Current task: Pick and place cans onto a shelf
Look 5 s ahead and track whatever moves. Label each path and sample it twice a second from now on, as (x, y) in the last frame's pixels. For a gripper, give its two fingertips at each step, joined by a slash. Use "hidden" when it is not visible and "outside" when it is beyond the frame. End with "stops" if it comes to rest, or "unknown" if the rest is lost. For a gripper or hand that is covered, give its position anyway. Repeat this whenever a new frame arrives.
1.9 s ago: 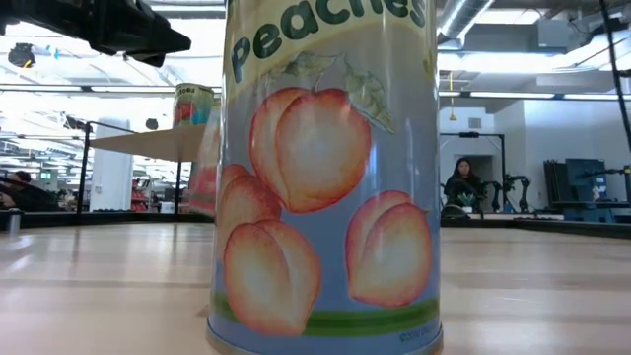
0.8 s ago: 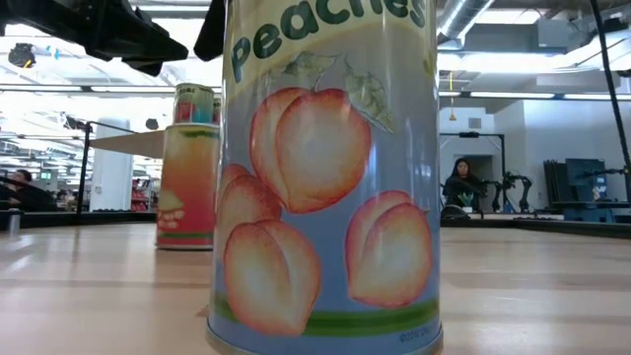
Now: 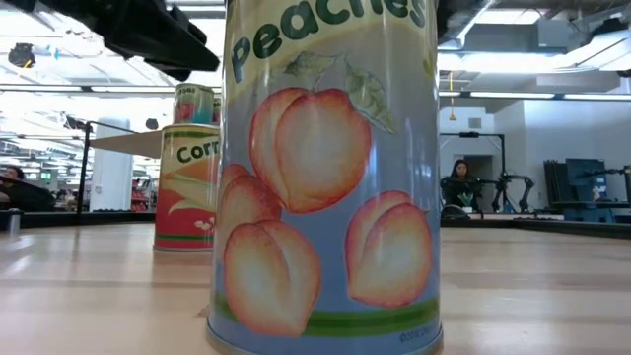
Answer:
corn can: (192, 187) (195, 187) (198, 187) (203, 187) (196, 187) (194, 94) (207, 79) (220, 90) (225, 103) stops
robot's left gripper: (213, 62)/(212, 61) (223, 124)/(218, 123) (220, 128)/(213, 128) (200, 118)/(190, 115) (201, 137)/(199, 137) (170, 47)/(170, 47) (194, 13)/(194, 13) (211, 59)/(211, 59) (222, 77)/(221, 77) (224, 75)/(223, 76) (230, 71)/(229, 72)
robot's right gripper: (324, 58)/(324, 59) (386, 76)/(386, 76) (384, 74)/(385, 75) (384, 73)/(384, 74) (384, 73)/(384, 74) (384, 74)/(384, 74) (381, 75)/(381, 75) (383, 77)/(383, 78) stops

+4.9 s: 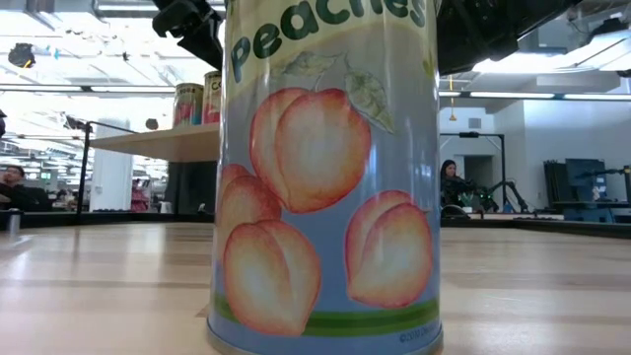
peaches can: (326, 166) (326, 166) (326, 166) (326, 166) (326, 166) (326, 166) (326, 166) (326, 166) (326, 166) (317, 166) (289, 167)
robot's left gripper: (228, 72)/(227, 73) (230, 71)/(228, 71) (230, 70)/(229, 70) (231, 71)/(231, 71) (231, 71)/(231, 72) (229, 57)/(227, 57) (218, 20)/(218, 20) outside outside outside (250, 26)/(248, 26)
robot's right gripper: (384, 80)/(384, 80) (385, 80)/(385, 80) (385, 80)/(385, 80) (385, 80)/(385, 80) (385, 80)/(385, 80) (387, 85)/(387, 85) (402, 66)/(401, 67) (391, 49)/(390, 50) (392, 65)/(391, 66) (394, 69)/(394, 70) (398, 80)/(397, 81)

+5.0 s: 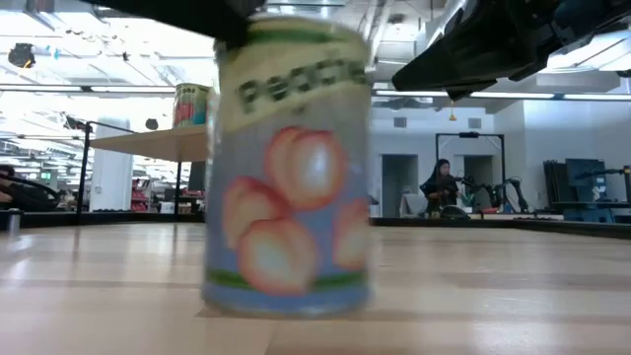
peaches can: (289, 167) (169, 35) (128, 61) (116, 79) (128, 90) (137, 104) (150, 106) (153, 109) (156, 112) stops
robot's left gripper: (250, 26)/(248, 26) outside (124, 23)/(124, 23) (132, 51)/(132, 51) (144, 65)/(144, 65) (155, 82)/(155, 82) (166, 86)/(166, 86) (174, 94)/(174, 94) (172, 93)/(177, 93) (167, 63)/(171, 63) (174, 50)/(174, 50)
robot's right gripper: (398, 80)/(397, 81) (399, 80)/(398, 82) (398, 81)/(397, 82) (398, 82)/(398, 83) (399, 83)/(398, 84) (401, 88)/(400, 89) (401, 87)/(400, 88) (402, 88)/(401, 89) (402, 89)/(401, 90) (400, 87)/(399, 88) (413, 86)/(413, 86)

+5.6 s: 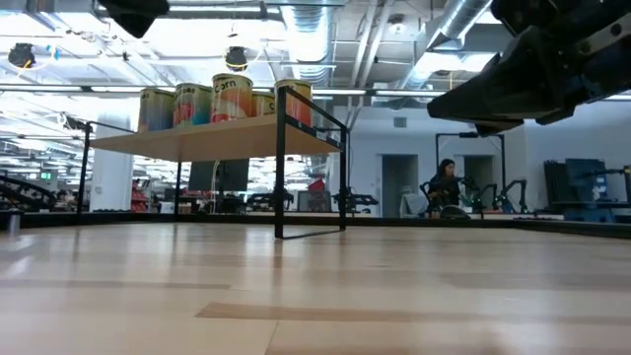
robot's left gripper: (167, 8)/(167, 8) (67, 12)/(61, 8) outside outside outside outside outside outside outside (242, 34)/(242, 34) (248, 52)/(248, 52)
robot's right gripper: (431, 107)/(430, 108) (431, 112)/(430, 113) (429, 114)/(428, 115) (430, 116)/(429, 117) (430, 116)/(429, 117) (432, 122)/(430, 123) (431, 122)/(430, 123) (427, 124)/(426, 125) (427, 124)/(426, 125) (429, 129)/(428, 130) (430, 132)/(429, 133)

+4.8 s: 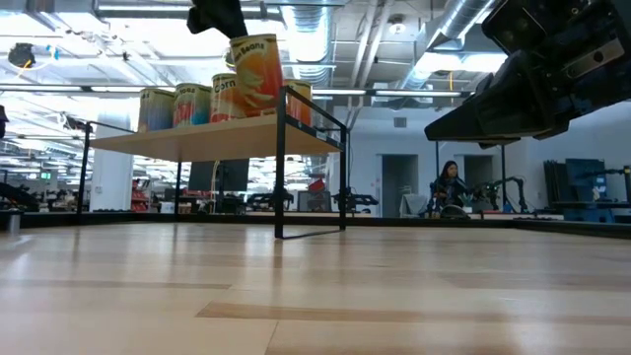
green beans can: (258, 73) (261, 82) (263, 90) (265, 96) (266, 96) (270, 95) stops
robot's left gripper: (245, 44)/(245, 44) (252, 56)/(252, 56) (256, 60)/(256, 59) (265, 65)/(265, 65) (271, 73)/(271, 73) (275, 72)/(275, 72) (279, 58)/(279, 58) (248, 16)/(248, 16) (205, 35)/(205, 35) (183, 45)/(183, 45) (164, 45)/(164, 45)
robot's right gripper: (430, 131)/(429, 132) (430, 134)/(429, 134) (431, 135)/(430, 136) (431, 136)/(430, 137) (432, 138)/(431, 139) (432, 138)/(431, 138) (432, 138)/(431, 138) (432, 137)/(431, 138) (407, 103)/(406, 103) (395, 83)/(394, 84) (452, 89)/(452, 89)

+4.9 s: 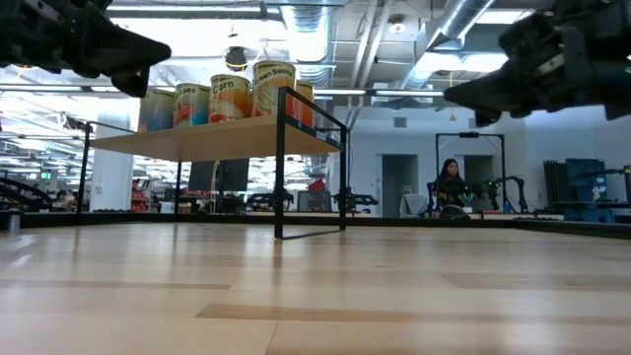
robot's left gripper: (167, 53)/(167, 53) (155, 43)/(155, 43) (162, 62)/(162, 62) (158, 56)/(158, 56) (157, 66)/(157, 66) (157, 74)/(157, 74) stops
robot's right gripper: (442, 90)/(441, 91) (466, 78)/(465, 78) (462, 75)/(462, 75) (477, 61)/(476, 61) (483, 91)/(483, 91) (482, 113)/(481, 114) stops

